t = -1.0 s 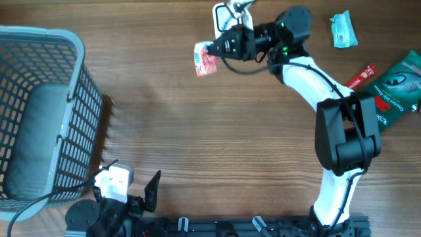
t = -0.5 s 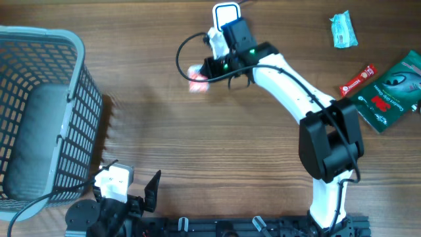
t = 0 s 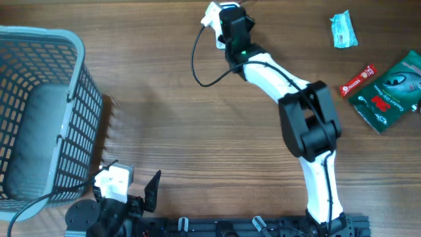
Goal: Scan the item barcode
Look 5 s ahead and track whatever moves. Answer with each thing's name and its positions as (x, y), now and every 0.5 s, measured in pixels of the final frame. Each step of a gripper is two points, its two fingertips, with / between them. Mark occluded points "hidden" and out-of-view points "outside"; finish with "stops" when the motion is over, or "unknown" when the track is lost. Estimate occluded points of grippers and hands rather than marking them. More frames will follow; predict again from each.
small red and white packet: hidden hidden hidden (311, 66) (335, 73) (352, 76) (354, 75) stops
right gripper: (237, 28)/(246, 28) (225, 29)/(233, 31) (234, 34)/(243, 35) (285, 56)/(295, 57) (330, 67)/(340, 73) (335, 53)/(349, 71) (330, 50)/(355, 69) (337, 62)/(373, 74) (343, 74)/(392, 78) (337, 89)/(386, 90) (321, 106)/(365, 107)

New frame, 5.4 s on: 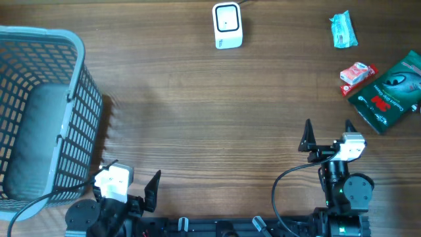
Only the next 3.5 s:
left gripper: (103, 167)/(160, 170) (105, 153)/(158, 158) (108, 138)/(157, 146) (109, 126)/(154, 133) (106, 126)/(147, 124) stops

